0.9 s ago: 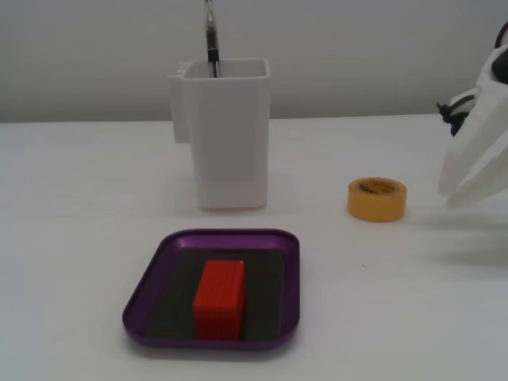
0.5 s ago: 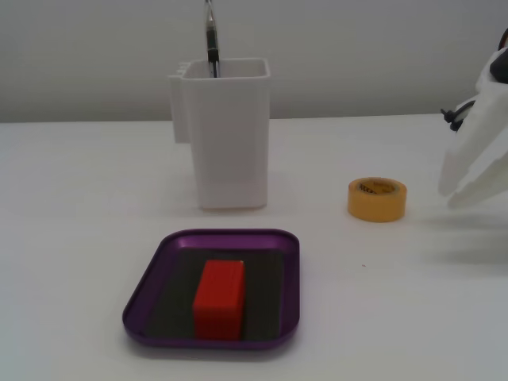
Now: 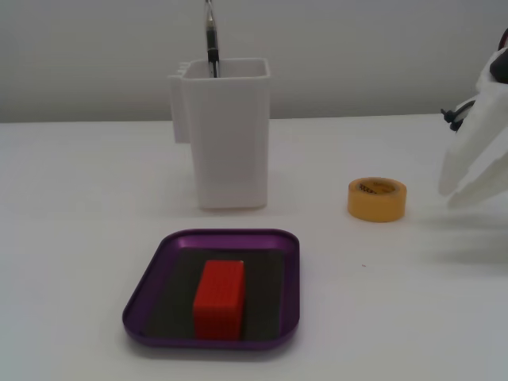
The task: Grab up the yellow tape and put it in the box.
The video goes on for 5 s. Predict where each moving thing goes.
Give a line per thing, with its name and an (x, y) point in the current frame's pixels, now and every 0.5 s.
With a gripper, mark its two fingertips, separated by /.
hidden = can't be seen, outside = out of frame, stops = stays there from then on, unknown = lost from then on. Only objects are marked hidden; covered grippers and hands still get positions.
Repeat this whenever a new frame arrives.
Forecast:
yellow tape roll: (377, 199) (377, 199) (377, 200) (377, 201) (377, 202) (372, 152) (367, 102) (267, 201) (240, 215) (214, 250) (200, 256)
white robot gripper: (443, 194)/(450, 207) (403, 150)/(427, 174) (395, 170)/(431, 189) (386, 190)/(435, 205) (378, 210)/(439, 220) (377, 162)/(418, 178) (376, 114)/(396, 136) (275, 210)/(302, 221) (250, 225)/(274, 233) (246, 227)/(273, 233) (253, 229)/(289, 235)

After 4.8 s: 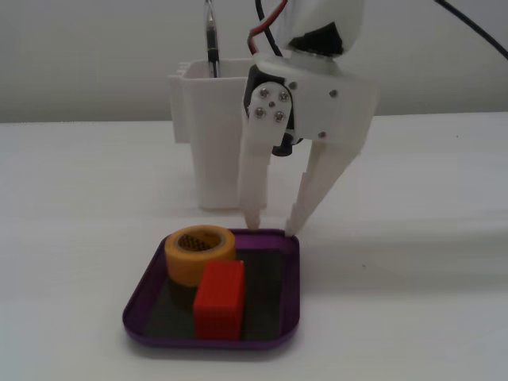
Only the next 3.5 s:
white robot gripper: (253, 229)/(289, 235) outside outside (392, 138)/(433, 176) (410, 162)/(438, 194) (439, 191)/(448, 205) stops

